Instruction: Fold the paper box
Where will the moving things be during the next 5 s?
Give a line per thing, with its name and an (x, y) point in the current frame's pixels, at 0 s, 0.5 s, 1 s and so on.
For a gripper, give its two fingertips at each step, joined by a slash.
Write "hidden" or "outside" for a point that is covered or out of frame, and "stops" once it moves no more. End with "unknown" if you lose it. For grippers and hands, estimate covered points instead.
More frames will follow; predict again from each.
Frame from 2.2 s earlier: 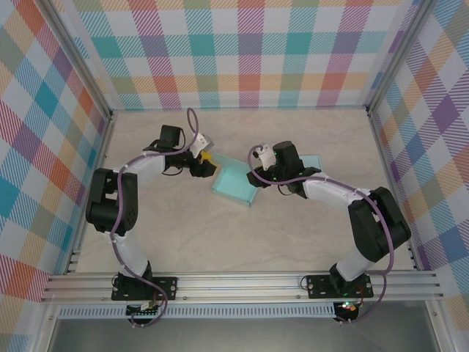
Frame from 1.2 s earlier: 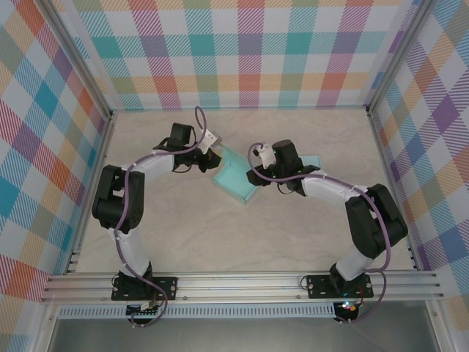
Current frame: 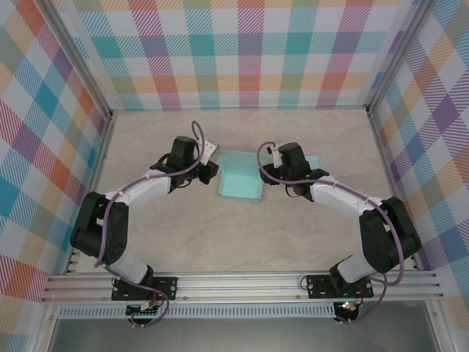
light blue paper box: (241, 176) (242, 177) (241, 177) (238, 167) (238, 166) (237, 169) (237, 172) (237, 175) stops
robot's left gripper: (217, 167)/(217, 167) (216, 170)/(216, 170) (220, 173)/(220, 173) (217, 164)/(217, 164) (217, 162)/(217, 162) (217, 170)/(217, 170) (214, 181)/(220, 181) (200, 181)/(221, 179) (180, 180)/(204, 174) (180, 157)/(207, 149) (191, 168)/(216, 163)
robot's right gripper: (263, 170)/(272, 167) (264, 168)/(269, 166) (260, 169)/(262, 168) (252, 155)/(256, 155) (249, 152)/(253, 152) (248, 159)/(252, 159) (251, 173)/(255, 173) (249, 173)/(260, 172) (250, 176)/(274, 173) (255, 154)/(282, 151) (249, 159)/(274, 156)

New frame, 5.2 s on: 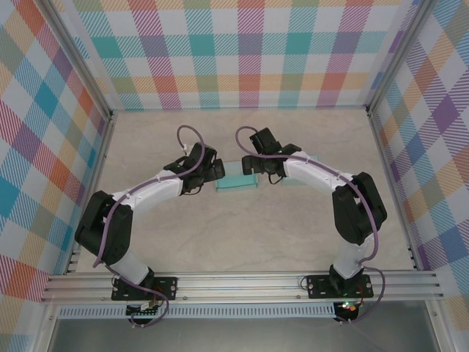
light blue paper box: (237, 176) (238, 178) (239, 180) (239, 180) (242, 182) (241, 183) (241, 183) (243, 180) (243, 180) (240, 188) (237, 194)
robot's left gripper: (191, 173)/(216, 167) (190, 188)/(213, 181) (192, 191)/(214, 182) (192, 191)/(215, 182) (201, 187)/(223, 181) (172, 178)/(196, 168) (141, 188)/(166, 173) (141, 189)/(166, 174) (141, 189)/(167, 175) (162, 176)/(188, 169) (188, 166)/(199, 166)
robot's right gripper: (249, 166)/(274, 163) (250, 177)/(275, 176) (250, 182)/(273, 182) (250, 182)/(273, 182) (253, 190)/(277, 188) (238, 203)/(256, 188) (235, 207)/(246, 188) (238, 193)/(242, 186) (236, 189)/(237, 187) stops

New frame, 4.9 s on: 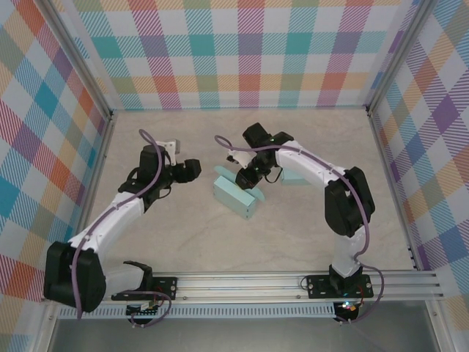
light blue paper box: (237, 194) (237, 194) (237, 194) (237, 194) (240, 194) (241, 194) (241, 193) (241, 192) (242, 188) (241, 181) (241, 178)
robot's left gripper: (180, 165)/(197, 164) (204, 159)/(213, 167) (214, 165)/(218, 173) (218, 170)/(219, 174) (219, 175)/(219, 175) (219, 177)/(219, 177) (219, 177)/(219, 177) (220, 175)/(220, 175) (221, 170)/(221, 170) stops
robot's right gripper: (239, 186)/(240, 185) (236, 186)/(238, 184) (235, 185)/(237, 183) (235, 185)/(237, 183) (237, 182)/(241, 179) (252, 177)/(260, 173) (259, 179)/(267, 176) (264, 181)/(267, 179) (265, 174)/(266, 174) (262, 166)/(264, 165) (260, 166)/(262, 166)

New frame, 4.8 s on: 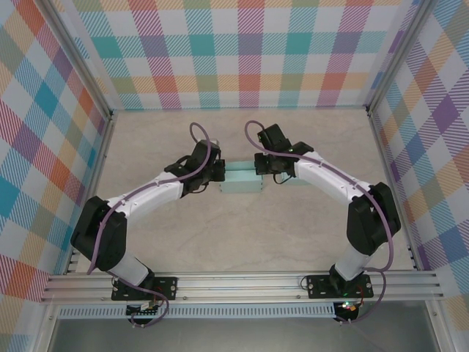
robot's left gripper: (219, 167)/(219, 167) (218, 167)/(218, 167) (218, 167)/(218, 167) (217, 168)/(217, 168) (217, 174)/(217, 174) (218, 172)/(218, 172) (223, 160)/(223, 160) (219, 164)/(222, 164) (206, 162)/(221, 159) (199, 159)/(215, 154) (207, 166)/(219, 161)
robot's right gripper: (260, 165)/(262, 165) (259, 166)/(260, 166) (258, 166)/(259, 166) (257, 165)/(259, 165) (257, 174)/(259, 174) (259, 171)/(259, 171) (263, 164)/(263, 164) (262, 166)/(262, 166) (259, 165)/(259, 165) stops

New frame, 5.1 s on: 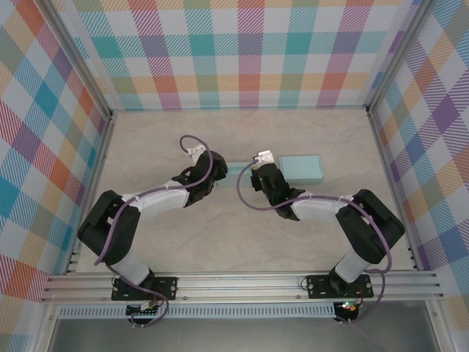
robot's left gripper: (207, 167)/(219, 162) (208, 168)/(219, 163) (209, 168)/(220, 163) (208, 169)/(220, 164) (208, 170)/(220, 164) (212, 171)/(219, 167) (215, 170)/(216, 169) (216, 169)/(216, 169) (216, 169)/(216, 169) (209, 158)/(219, 159) (226, 158)/(237, 169)
robot's right gripper: (256, 168)/(262, 166) (251, 158)/(268, 155) (254, 162)/(269, 163) (256, 167)/(265, 168) (255, 166)/(265, 168) (256, 166)/(264, 168) (256, 166)/(264, 167) (257, 165)/(261, 166) stops

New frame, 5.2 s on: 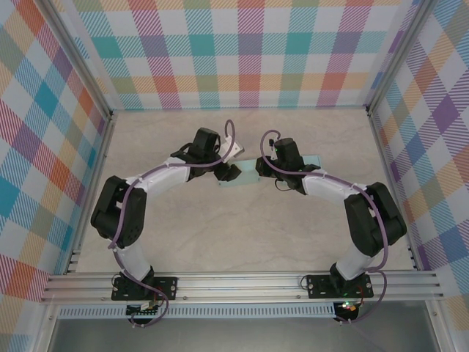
light blue paper box: (239, 173) (240, 173) (240, 172) (241, 172) (243, 172) (245, 172) (247, 173) stops
robot's left gripper: (230, 158)/(239, 170) (234, 160)/(241, 173) (237, 161)/(243, 175) (231, 163)/(236, 175) (236, 164)/(239, 174) (238, 162)/(239, 172) (247, 165)/(248, 174) (246, 175)/(246, 189) (247, 181)/(249, 206) (173, 159)/(203, 168) (135, 179)/(164, 174)
robot's right gripper: (258, 165)/(261, 165) (258, 165)/(262, 166) (258, 165)/(261, 165) (258, 165)/(261, 165) (262, 167)/(266, 168) (291, 164)/(316, 167) (301, 168)/(330, 173) (300, 169)/(329, 174) (302, 168)/(331, 173) (305, 178)/(334, 180) (309, 177)/(337, 177)

